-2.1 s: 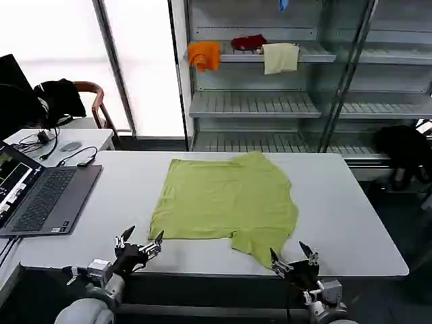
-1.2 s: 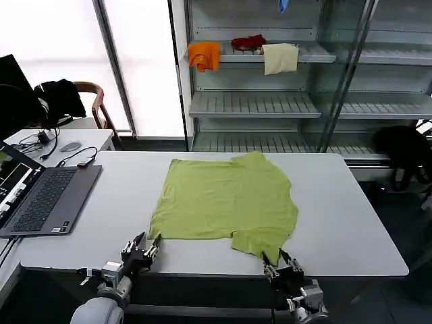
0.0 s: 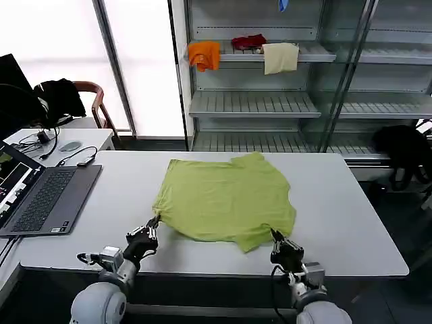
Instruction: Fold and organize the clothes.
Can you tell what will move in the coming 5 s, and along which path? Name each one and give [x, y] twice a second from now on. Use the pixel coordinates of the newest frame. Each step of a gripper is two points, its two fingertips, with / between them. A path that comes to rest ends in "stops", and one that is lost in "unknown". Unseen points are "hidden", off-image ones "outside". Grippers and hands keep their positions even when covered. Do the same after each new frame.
green T-shirt: [226, 200] [225, 193] [225, 189] [225, 188] [225, 188] [225, 188] [225, 188] [225, 188] [223, 193] [217, 203] [212, 210]
robot's left gripper: [160, 216]/[160, 216] [159, 206]/[159, 206] [159, 202]/[160, 202] [149, 195]/[169, 195] [146, 194]/[167, 195] [148, 206]/[169, 207] [161, 208]/[161, 208] [163, 207]/[163, 207] [158, 210]/[158, 210] [144, 228]/[144, 228] [120, 245]/[145, 242]
robot's right gripper: [270, 213]/[270, 213] [268, 193]/[268, 193] [264, 183]/[269, 182] [258, 177]/[279, 175] [269, 181]/[290, 180] [277, 202]/[299, 201] [289, 209]/[289, 209] [287, 209]/[287, 209] [284, 214]/[284, 214] [281, 232]/[281, 232] [269, 244]/[293, 241]

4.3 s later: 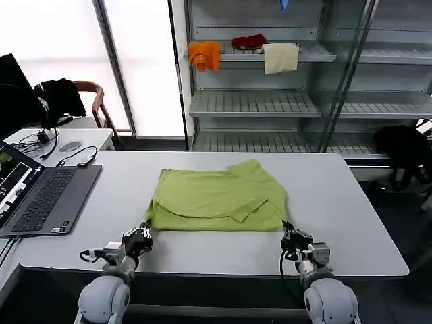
green T-shirt: [219, 200] [214, 207] [209, 215] [207, 218] [207, 218] [206, 218] [204, 217] [205, 217] [205, 219] [205, 222] [205, 225]
robot's left gripper: [150, 220]/[150, 220] [126, 242]/[150, 240] [112, 235]/[138, 232] [128, 200]/[151, 200] [145, 181]/[166, 183] [145, 182]/[160, 183] [151, 185]/[151, 185] [155, 183]/[155, 183] [153, 177]/[153, 177] [149, 187]/[149, 187] [149, 201]/[149, 201]
robot's right gripper: [282, 224]/[282, 224] [266, 246]/[290, 243] [267, 224]/[291, 222] [249, 183]/[271, 181] [243, 167]/[262, 166] [241, 171]/[259, 169] [248, 174]/[248, 174] [248, 168]/[248, 168] [243, 163]/[243, 163] [253, 184]/[253, 184] [257, 201]/[257, 201]

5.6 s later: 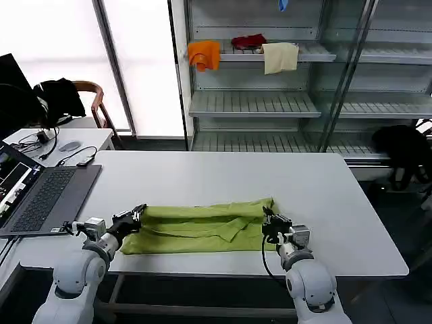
green T-shirt: [205, 228] [206, 229] [206, 229] [206, 229] [206, 229] [202, 229] [199, 228] [198, 228] [198, 228] [199, 228] [184, 227]
robot's left gripper: [145, 205]/[145, 205] [136, 209]/[157, 212] [127, 209]/[148, 210] [125, 216]/[147, 214] [136, 221]/[136, 221] [139, 222]/[139, 222] [135, 215]/[135, 215] [122, 221]/[144, 220] [134, 224]/[134, 224] [137, 222]/[137, 222] [129, 216]/[129, 216]
robot's right gripper: [263, 206]/[263, 206] [258, 215]/[281, 211] [278, 205]/[303, 202] [286, 193]/[311, 191] [286, 191]/[311, 189] [286, 192]/[311, 191] [289, 193]/[314, 192] [286, 194]/[310, 193] stops

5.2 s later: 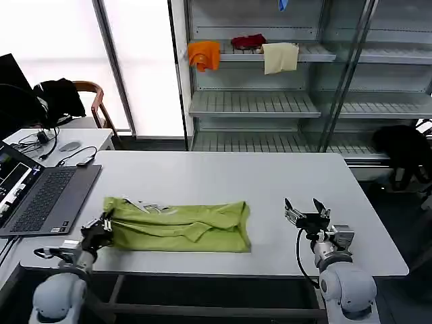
green T-shirt: [178, 226] [122, 217] [142, 223] [155, 225] [156, 226] [157, 227] stops
robot's left gripper: [114, 209]/[114, 209] [66, 185]/[66, 185] [115, 189]/[115, 189] [170, 205]/[170, 205] [174, 211]/[196, 218] [188, 218]/[209, 225] [191, 211]/[214, 216] [131, 198]/[154, 199] [114, 210]/[137, 210] [121, 217]/[135, 217] [131, 221]/[131, 221]

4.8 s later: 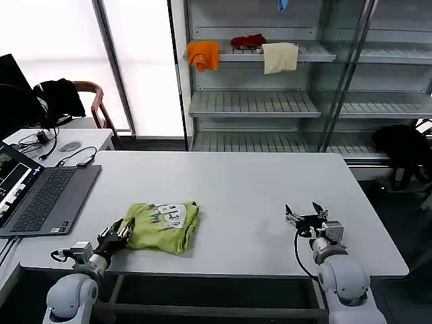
green T-shirt: [159, 227] [158, 227] [138, 222] [75, 202] [105, 215] [154, 215] [176, 216] [192, 217] [197, 218] [199, 219] [211, 219]
robot's left gripper: [129, 220]/[129, 220] [134, 219]/[134, 219] [109, 208]/[109, 208] [58, 174]/[58, 174] [110, 193]/[111, 193] [178, 204]/[179, 204] [209, 186]/[231, 196] [171, 177]/[195, 182] [134, 188]/[158, 189] [127, 191]/[151, 190] [124, 193]/[149, 193]
robot's right gripper: [287, 202]/[310, 199] [288, 200]/[311, 198] [287, 200]/[311, 198] [286, 204]/[309, 201] [293, 211]/[316, 208] [289, 211]/[313, 208] [271, 208]/[295, 205] [221, 216]/[242, 214] [215, 223]/[215, 223] [228, 220]/[228, 220] [244, 211]/[244, 211]

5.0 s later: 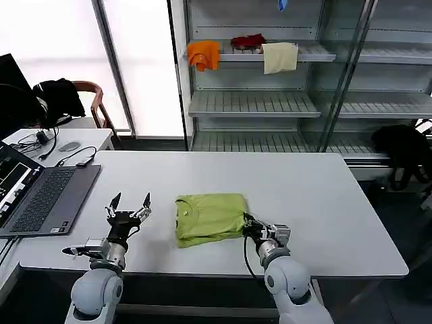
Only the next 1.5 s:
robot's left gripper: [124, 193]/[149, 193] [124, 195]/[148, 195] [123, 200]/[146, 201] [119, 204]/[142, 205]
robot's right gripper: [244, 211]/[244, 211] [241, 213]/[263, 211] [282, 212]/[305, 208] [316, 211]/[342, 207]

